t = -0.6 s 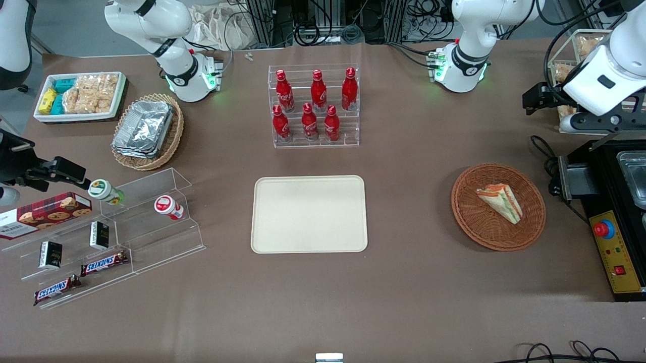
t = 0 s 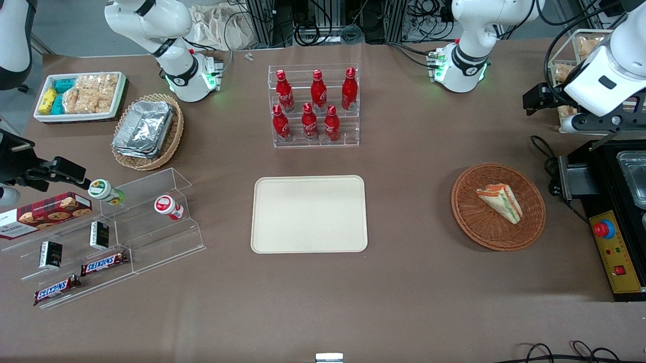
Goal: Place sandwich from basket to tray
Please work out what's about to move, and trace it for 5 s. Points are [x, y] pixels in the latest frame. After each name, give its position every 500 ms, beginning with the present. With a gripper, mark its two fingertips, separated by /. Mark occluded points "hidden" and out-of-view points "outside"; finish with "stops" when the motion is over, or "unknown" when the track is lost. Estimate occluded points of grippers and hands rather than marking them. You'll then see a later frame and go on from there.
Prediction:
wrapped triangular sandwich: [502, 202] [502, 202] [502, 202] [502, 202] [502, 202] [502, 202] [502, 202] [477, 193] [435, 179] [393, 164] [371, 174]
gripper: [527, 113]/[573, 112] [533, 123]/[576, 118] [518, 166]/[549, 149] [501, 188]/[523, 169] [496, 197]/[516, 179] [490, 204]/[509, 187] [493, 203]/[503, 194] [511, 183]/[519, 177] [469, 152]/[476, 150] [391, 140]/[399, 140] [353, 149]/[360, 149]

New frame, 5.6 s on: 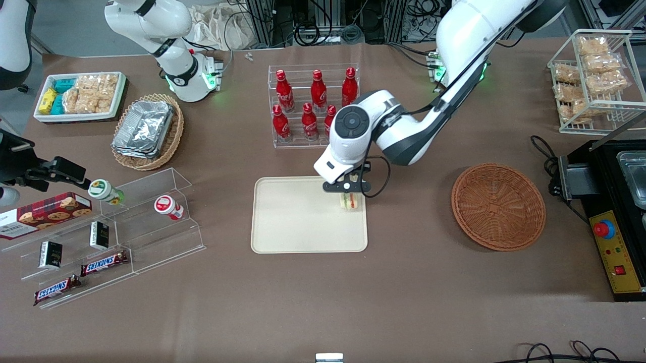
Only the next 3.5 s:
gripper: [341, 177]/[347, 177] [341, 186]/[347, 186] [343, 190]/[349, 190] [338, 191]/[354, 191] [336, 196]/[364, 194] [374, 192]/[407, 186] [453, 165]/[492, 159] [522, 137]/[566, 133]

